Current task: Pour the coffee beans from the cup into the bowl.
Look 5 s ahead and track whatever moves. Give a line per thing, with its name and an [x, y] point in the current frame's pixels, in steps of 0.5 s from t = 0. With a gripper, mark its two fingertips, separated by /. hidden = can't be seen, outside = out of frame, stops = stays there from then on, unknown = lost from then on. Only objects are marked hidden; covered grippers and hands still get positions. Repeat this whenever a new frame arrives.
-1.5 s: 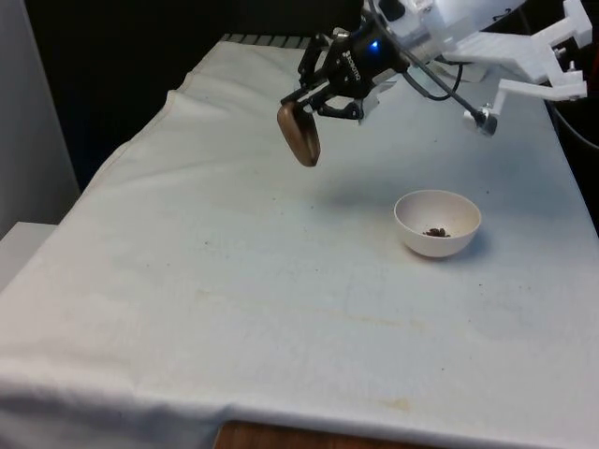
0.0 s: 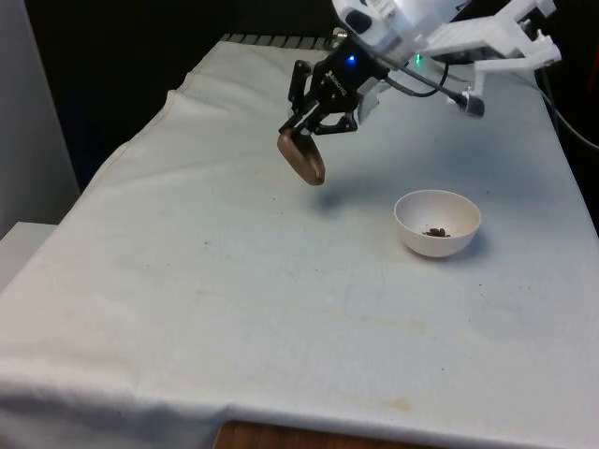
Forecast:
brown wooden cup: [301, 156] [296, 153] [295, 152] [301, 157] [307, 164] [314, 172] [321, 180] [324, 184] [323, 189] [318, 194] [318, 194]
black robot gripper: [281, 130]/[294, 135] [276, 127]/[288, 132] [274, 128]/[286, 132] [278, 134]/[290, 138] [285, 143]/[296, 147] [292, 152]/[302, 155] [299, 161]/[309, 164] [303, 166]/[312, 169] [302, 166]/[318, 175] [295, 154]/[326, 177] [287, 135]/[326, 164]

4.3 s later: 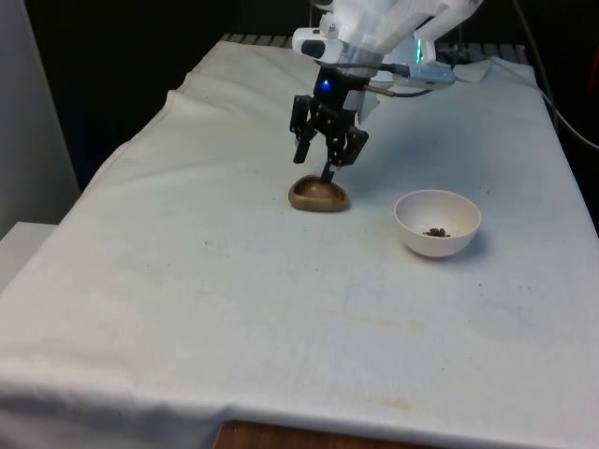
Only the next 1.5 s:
black robot gripper: [298, 162]/[324, 181] [290, 142]/[329, 170] [283, 124]/[322, 154] [271, 101]/[311, 135]

